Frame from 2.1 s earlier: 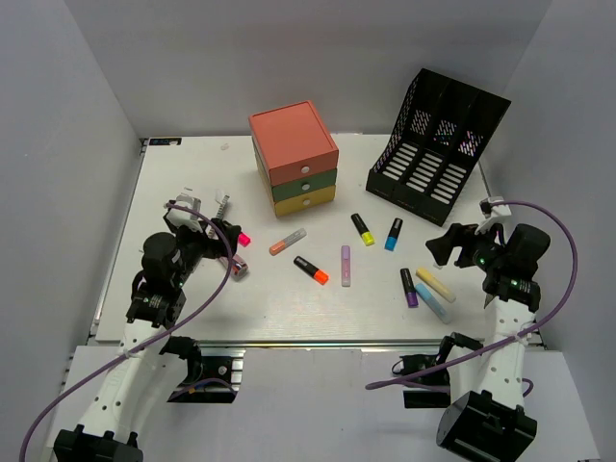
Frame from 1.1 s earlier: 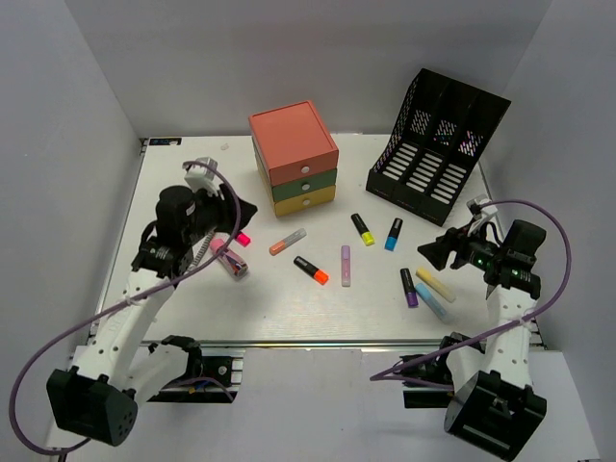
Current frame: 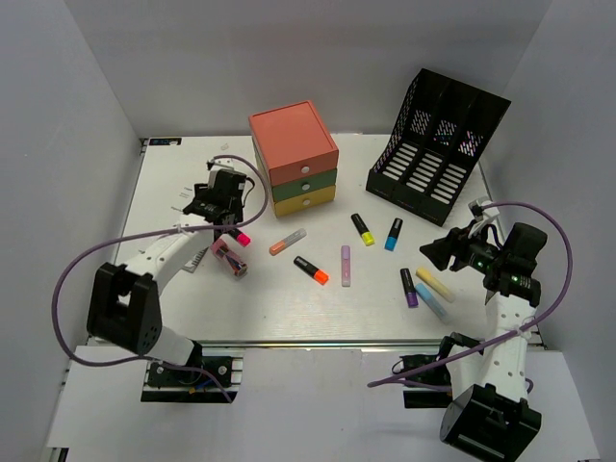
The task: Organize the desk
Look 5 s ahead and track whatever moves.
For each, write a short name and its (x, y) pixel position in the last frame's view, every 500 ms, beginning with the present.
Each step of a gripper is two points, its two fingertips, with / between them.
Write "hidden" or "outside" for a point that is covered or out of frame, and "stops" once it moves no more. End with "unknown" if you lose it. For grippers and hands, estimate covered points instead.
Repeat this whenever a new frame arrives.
white printed booklet: (190, 227) (190, 227) (190, 227) (189, 227) (187, 226) (184, 211) (191, 186) (195, 162) (209, 138) (277, 165) (314, 217)
robot's left gripper: (205, 213)/(227, 212) (212, 212)/(235, 213) (203, 214)/(225, 216) (204, 212)/(217, 213) (195, 213)/(197, 213) (175, 181)/(178, 181) (165, 168)/(168, 167) (165, 151)/(168, 150) (188, 131)/(191, 131) (251, 155)/(252, 157) (280, 194)/(279, 197)
robot's right gripper: (421, 246)/(433, 241) (419, 247)/(432, 241) (419, 247)/(431, 242) (419, 247)/(431, 242) (419, 248)/(431, 242) (418, 249)/(429, 244) (414, 252)/(427, 245) (406, 258)/(420, 247) (401, 260)/(413, 248) (409, 219)/(419, 196) (408, 209)/(413, 178)

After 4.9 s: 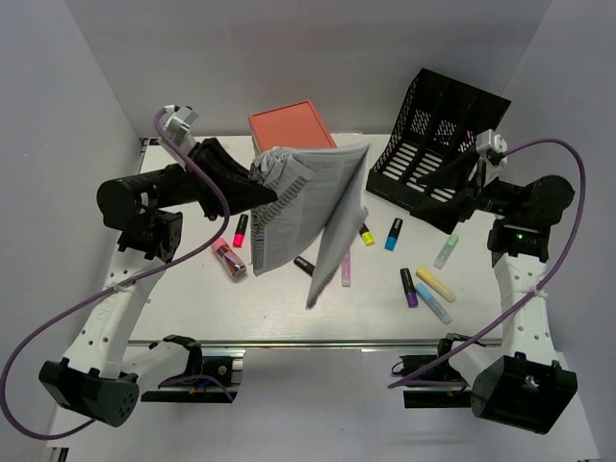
white printed booklet: (312, 214) (336, 230) (351, 228) (355, 223) (357, 220) (361, 208) (359, 206) (352, 199) (347, 194) (349, 187) (356, 180)
robot's left gripper: (277, 190)/(276, 193) (301, 203)/(300, 205) (324, 208)/(322, 209) (343, 205)/(342, 206) (347, 199)/(345, 200) (347, 192)/(346, 193) (346, 191)/(345, 193) (338, 177)/(337, 179) (335, 173)/(334, 174) (336, 168)/(333, 174) (318, 139)/(321, 162)
robot's right gripper: (410, 209)/(415, 180) (400, 208)/(396, 179) (391, 223)/(384, 188) (387, 228)/(380, 199) (388, 231)/(384, 213) (386, 213)/(383, 194) (382, 210)/(381, 183) (382, 206)/(383, 178) (383, 195)/(383, 185) (384, 189)/(384, 189) (395, 175)/(395, 175)

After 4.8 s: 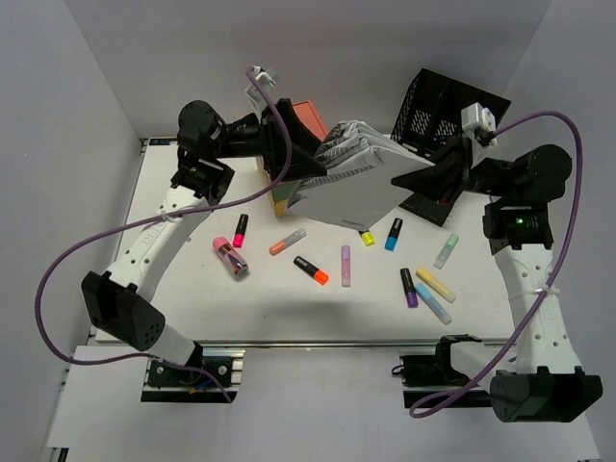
white printed booklet: (355, 177) (357, 185) (354, 191) (350, 193) (347, 197) (348, 192) (356, 148) (380, 115) (399, 109) (402, 111) (403, 115)
robot's left gripper: (330, 151)/(326, 169) (310, 148)/(319, 175) (317, 170)/(325, 196) (336, 190)/(338, 205) (338, 202)/(339, 207) (339, 208)/(340, 211) (336, 159)/(337, 161) (376, 112)/(379, 113) (393, 123)/(395, 125) (398, 120)/(401, 121) (400, 119)/(403, 120)
robot's right gripper: (391, 176)/(391, 176) (396, 181)/(396, 181) (386, 188)/(386, 188) (380, 190)/(380, 190) (376, 192)/(376, 192) (373, 202)/(374, 185) (398, 188)/(419, 170) (424, 202)/(424, 202) (437, 204)/(437, 204) stops

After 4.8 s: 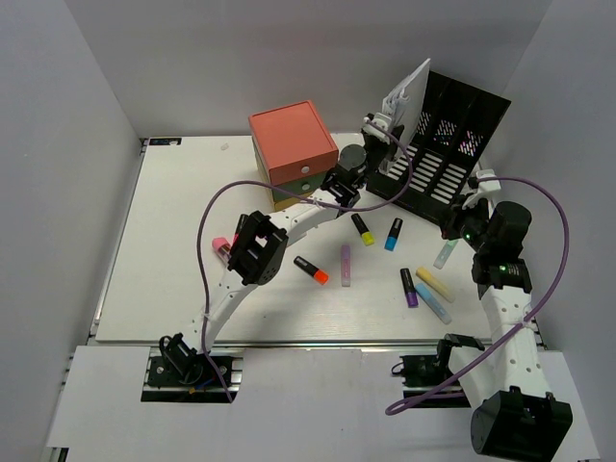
white printed booklet: (403, 114) (403, 117) (402, 121) (401, 122) (408, 126) (418, 131) (416, 137) stops
robot's left gripper: (400, 124)/(403, 125) (400, 122)/(402, 123) (400, 133)/(403, 134) (399, 134)/(402, 135) (397, 135)/(401, 137) (388, 129)/(412, 139) (380, 109)/(406, 120) (319, 143)/(330, 146) (309, 196)/(324, 192) (309, 191)/(325, 186) (300, 180)/(318, 175)
robot's right gripper: (435, 209)/(435, 209) (434, 209)/(434, 209) (432, 210)/(432, 210) (432, 210)/(432, 210) (432, 210)/(432, 210) (432, 210)/(432, 210) (428, 213)/(431, 212) (413, 221)/(414, 220) (408, 225)/(418, 220) stops

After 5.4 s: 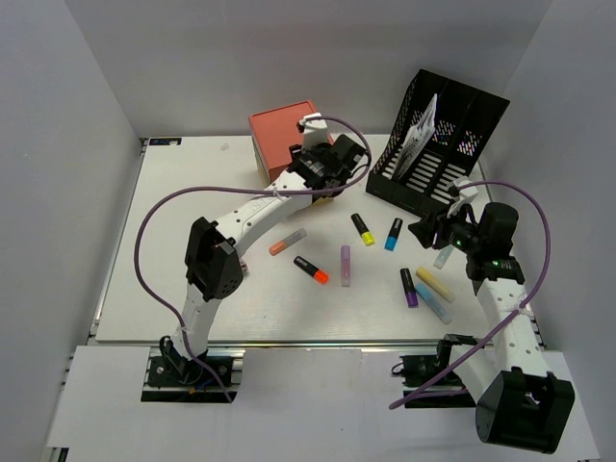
red drawer with white knob: (295, 151) (295, 151) (295, 151) (297, 153) (300, 161) (307, 174) stops
robot's left gripper: (297, 170)/(312, 165) (299, 171)/(312, 167) (295, 170)/(308, 166) (300, 169)/(306, 167) (305, 179)/(311, 177) (312, 197)/(319, 196) (314, 196)/(320, 195) (310, 195)/(333, 189) (300, 201)/(329, 195) (254, 202)/(260, 201) (219, 228)/(247, 225)
robot's right gripper: (409, 225)/(420, 220) (409, 225)/(420, 220) (410, 224)/(420, 220) (410, 224)/(421, 220) (411, 224)/(421, 219) (411, 224)/(422, 219) (411, 224)/(422, 219) (411, 224)/(422, 219) (406, 228)/(422, 219) (392, 238)/(399, 231) (376, 252)/(390, 239)

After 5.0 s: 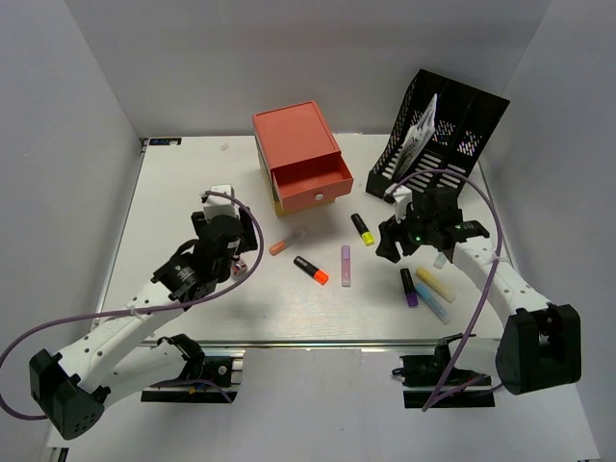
clear tube with pink cap: (230, 257) (230, 257) (230, 257) (230, 257) (230, 257) (227, 253) (233, 227) (267, 168) (317, 154) (317, 157) (313, 161)
robot's left gripper: (220, 228)/(249, 226) (218, 248)/(242, 241) (219, 254)/(243, 242) (221, 265)/(243, 254) (225, 267)/(241, 259) (225, 267)/(240, 259) (217, 241)/(234, 234) (252, 185)/(268, 185) (303, 159)/(316, 171) (300, 157)/(313, 170) (297, 156)/(309, 170)

